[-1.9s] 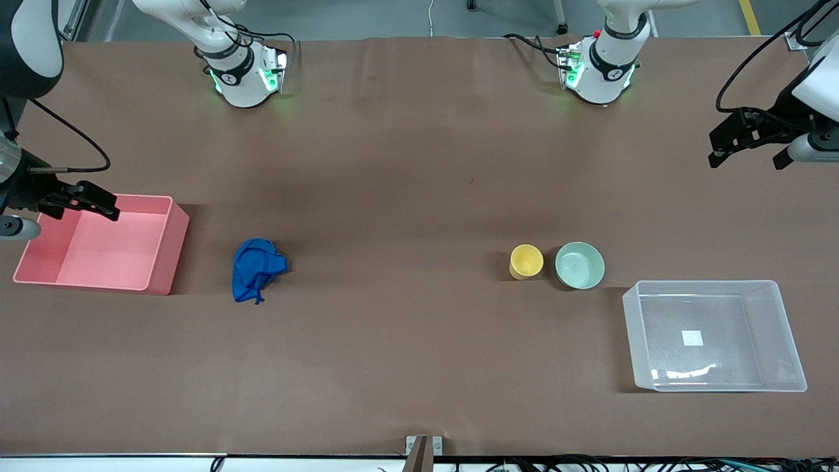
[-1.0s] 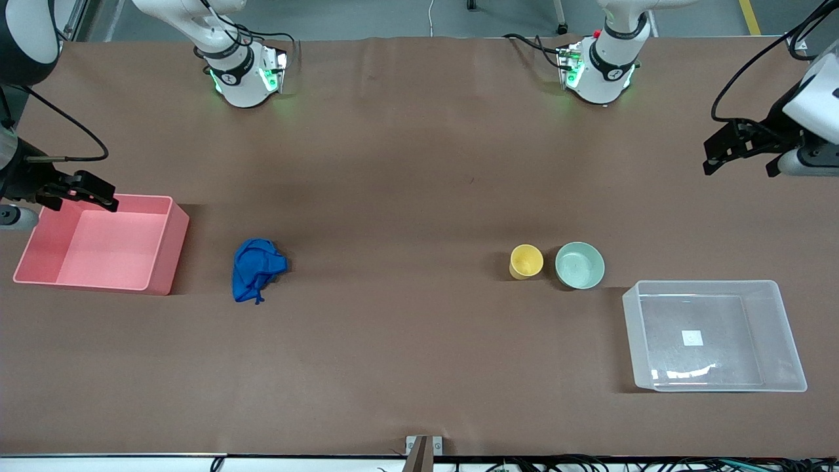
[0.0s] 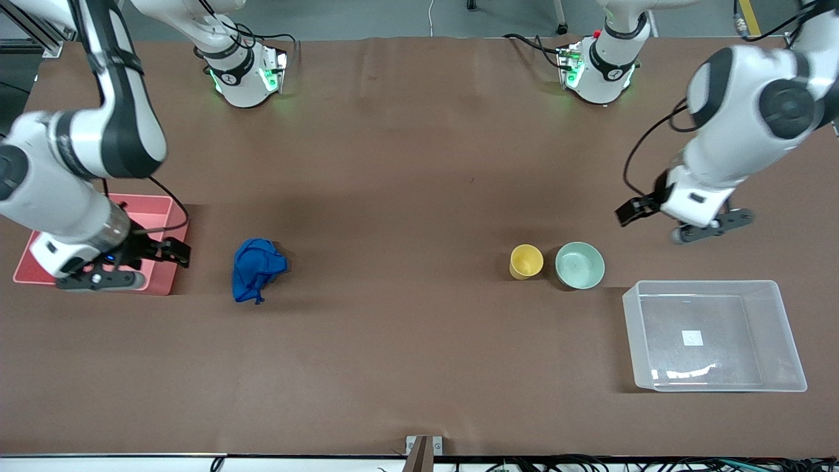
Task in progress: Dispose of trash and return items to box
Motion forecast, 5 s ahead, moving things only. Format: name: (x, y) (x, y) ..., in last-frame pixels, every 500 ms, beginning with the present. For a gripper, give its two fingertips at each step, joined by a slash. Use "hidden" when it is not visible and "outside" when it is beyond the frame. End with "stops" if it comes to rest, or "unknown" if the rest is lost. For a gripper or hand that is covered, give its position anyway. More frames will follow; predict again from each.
crumpled blue cloth: (258, 269) (258, 269) (258, 269) (258, 269) (249, 260) (209, 250) (155, 241) (110, 233) (113, 240) (132, 252) (132, 252)
pale green bowl: (579, 265) (579, 265) (579, 265) (579, 265) (581, 274) (605, 285) (639, 296) (669, 306) (677, 310) (670, 317) (670, 318)
robot's left gripper: (620, 223)/(659, 211) (598, 251)/(629, 232) (581, 270)/(607, 252) (586, 270)/(608, 255) (594, 264)/(597, 262) (616, 266)/(617, 266) (660, 286)/(661, 285) (694, 301)/(695, 300) (700, 310)/(702, 310) (691, 317)/(692, 317) (689, 323)/(707, 323)
robot's right gripper: (143, 267)/(187, 265) (192, 286)/(231, 283) (224, 284)/(258, 283) (248, 272)/(268, 272) (252, 261)/(256, 261) (212, 258)/(216, 258) (151, 246)/(155, 246) (103, 236)/(106, 235) (95, 239)/(107, 238) (64, 256)/(101, 250) (42, 261)/(88, 257)

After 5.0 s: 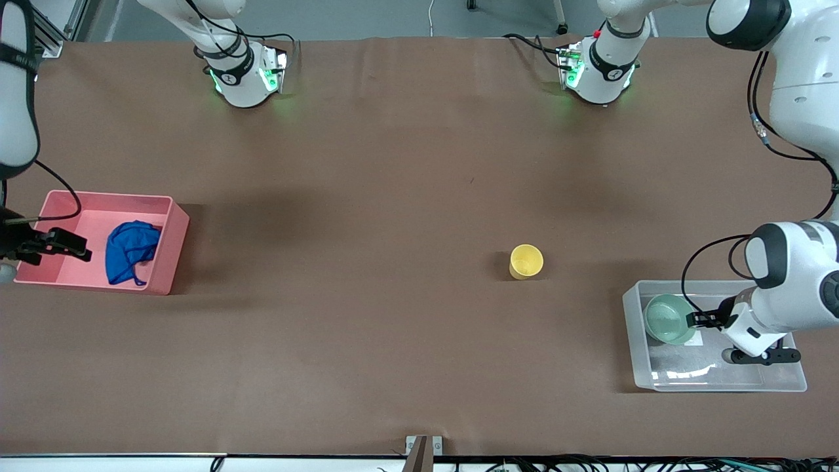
yellow cup: (526, 262) (526, 262) (526, 262) (526, 262) (529, 264) (531, 266) (579, 274) (650, 286) (673, 294) (688, 302) (686, 311)
robot's left gripper: (690, 324)/(710, 323) (648, 295)/(687, 285) (566, 278)/(599, 261) (533, 267)/(562, 253) (526, 257)/(549, 248) (537, 256)/(538, 255) (584, 261)/(585, 261) (665, 280)/(666, 279) (708, 291)/(709, 290) (702, 304)/(703, 304) (701, 311)/(703, 311)
robot's right gripper: (42, 259)/(88, 256) (62, 213)/(113, 212) (60, 182)/(114, 180) (45, 181)/(100, 181) (42, 187)/(96, 188) (43, 187)/(97, 188) (46, 187)/(100, 189) (48, 190)/(102, 190) stops

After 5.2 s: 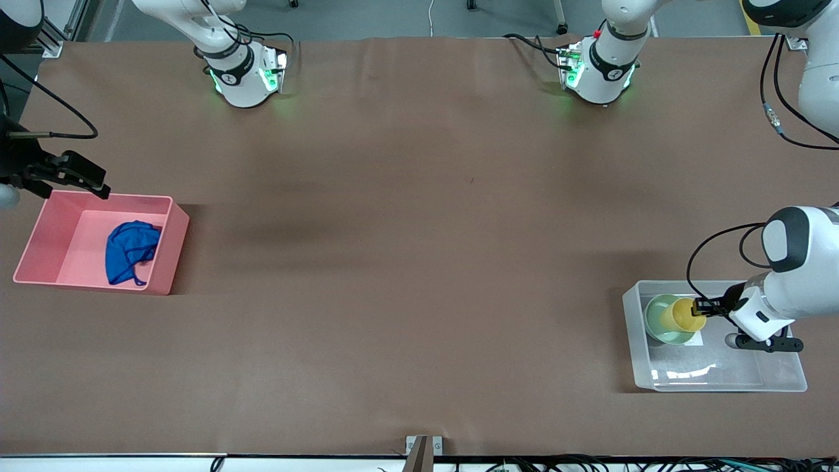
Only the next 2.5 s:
robot's left gripper: (694, 313)/(704, 313) (697, 305)/(737, 306) (713, 262)/(763, 263) (695, 229)/(751, 233) (701, 198)/(760, 199) (713, 166)/(771, 168)

